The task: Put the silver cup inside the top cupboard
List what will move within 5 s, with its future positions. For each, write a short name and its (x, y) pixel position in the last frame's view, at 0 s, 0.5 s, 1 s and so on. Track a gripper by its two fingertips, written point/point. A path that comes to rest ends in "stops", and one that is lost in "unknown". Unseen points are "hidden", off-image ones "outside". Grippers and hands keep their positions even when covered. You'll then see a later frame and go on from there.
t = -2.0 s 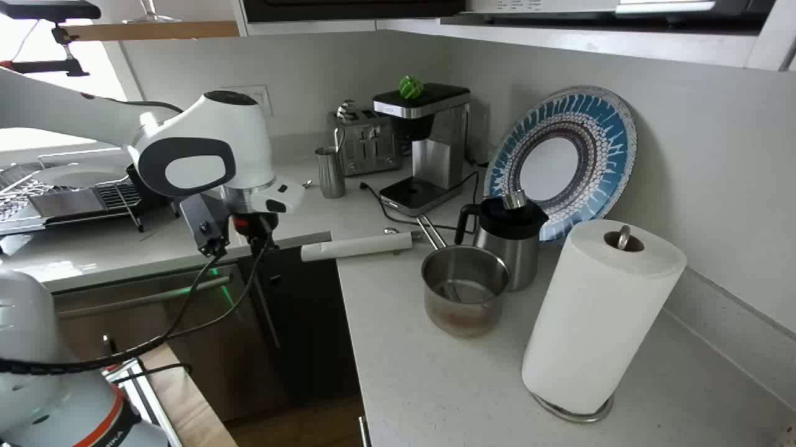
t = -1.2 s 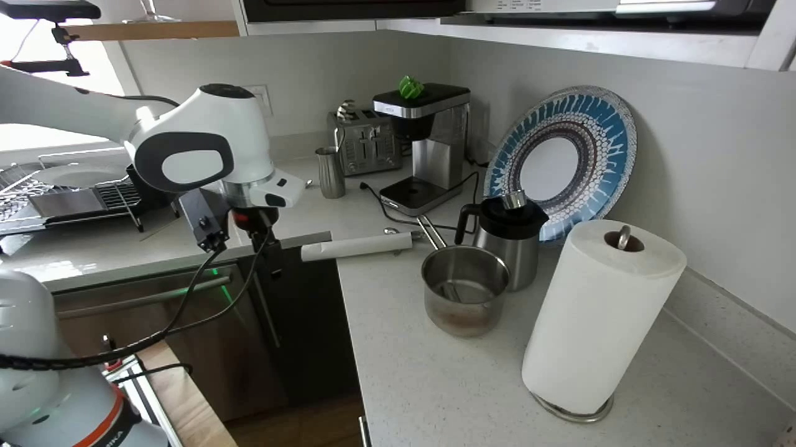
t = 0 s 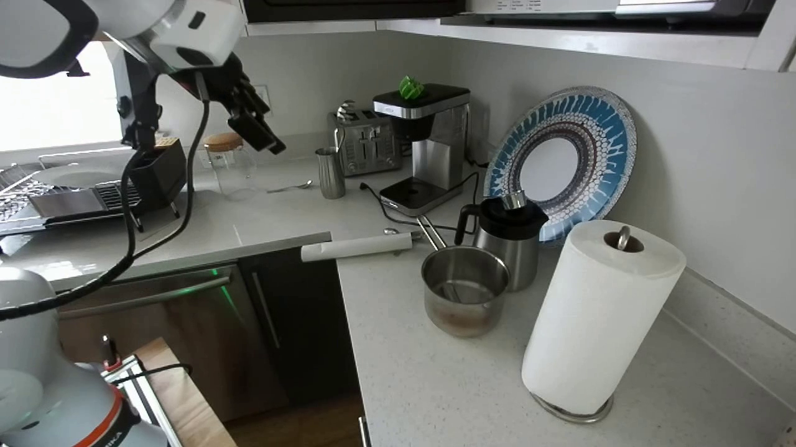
gripper: (283, 151)/(268, 116) (260, 93)/(246, 54) (244, 67)/(224, 24) (247, 36)/outside (272, 39)/outside (274, 40)/outside (270, 34)/outside (294, 45)/outside (363, 109)/(364, 60) (419, 146)/(413, 102) (437, 182)/(433, 141)

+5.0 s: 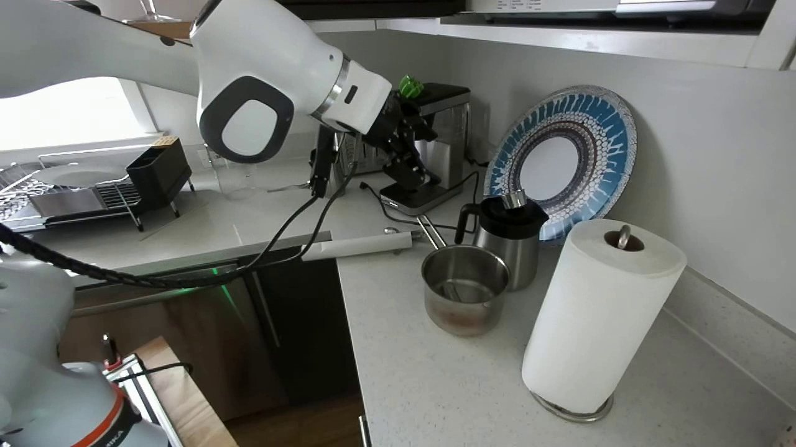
small silver cup: (514, 199) (514, 199) (514, 199) (514, 199) (514, 199) (514, 199) (517, 192) (515, 186) (524, 174) (505, 138) (484, 83)
gripper: (437, 182)/(433, 141) (459, 213)/(459, 174) (488, 199)/(488, 163) (497, 206)/(498, 171) (499, 208)/(501, 179) (507, 211)/(510, 189) (515, 202)/(516, 197) (516, 199)/(516, 197) (515, 192)/(515, 191) (501, 162)/(502, 160) (476, 99)/(476, 97)

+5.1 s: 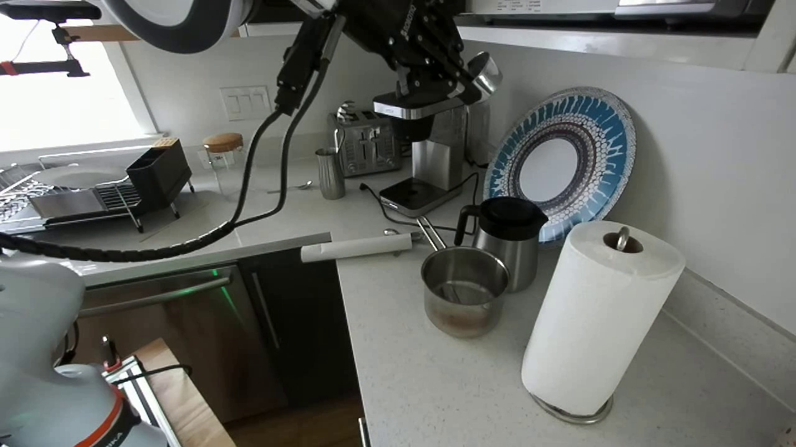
small silver cup: (481, 76) (489, 4) hidden hidden hidden hidden hidden hidden hidden hidden hidden
gripper: (476, 98)/(477, 95) (485, 12)/(485, 9) outside outside outside outside outside outside outside (451, 79)/(469, 34) (431, 195)/(445, 159)

